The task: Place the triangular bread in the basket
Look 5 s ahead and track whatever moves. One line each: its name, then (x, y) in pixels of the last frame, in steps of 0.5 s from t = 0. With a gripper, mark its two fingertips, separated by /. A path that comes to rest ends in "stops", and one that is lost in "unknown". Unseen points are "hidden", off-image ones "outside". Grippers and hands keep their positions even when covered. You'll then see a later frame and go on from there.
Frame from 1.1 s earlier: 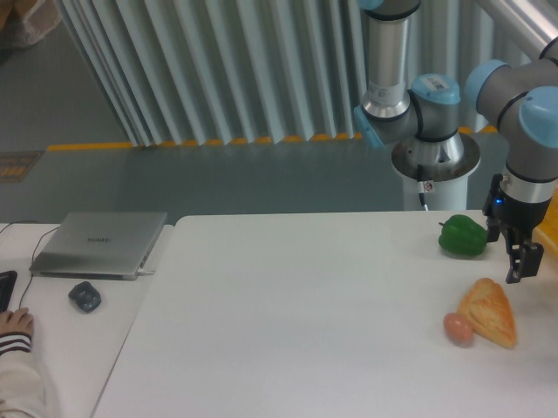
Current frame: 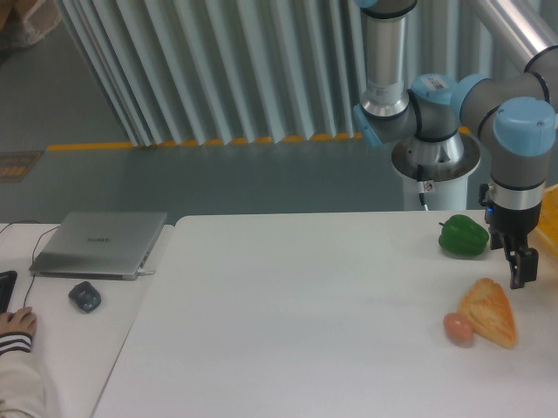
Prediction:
gripper: (516, 286)/(496, 250) (518, 296)/(494, 261) (494, 305)/(474, 269) (489, 315)/(470, 278) (492, 317)/(474, 279) (492, 323)/(474, 284) (498, 323)/(480, 284) (496, 324)/(478, 285) (495, 324)/(478, 288) (494, 319)/(483, 297) (493, 314)/(487, 302)

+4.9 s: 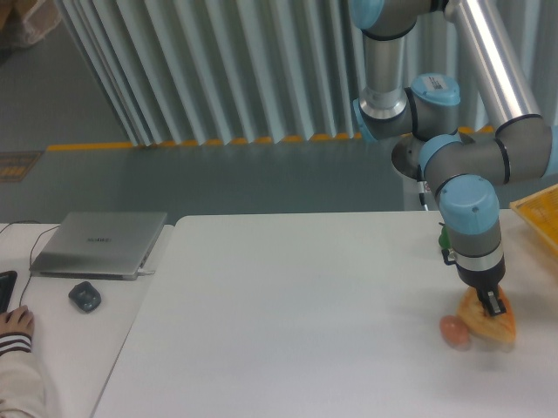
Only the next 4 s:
triangular bread: (488, 313) (490, 302) (516, 273) hidden hidden hidden hidden hidden hidden
brown egg: (454, 331) (460, 327) (469, 323) (471, 321) (469, 322) (464, 325) (459, 328) stops
gripper: (493, 314)/(487, 302) (495, 302)/(489, 289) (526, 263)/(521, 250) outside outside outside outside outside/(551, 234) (530, 282)/(509, 245)

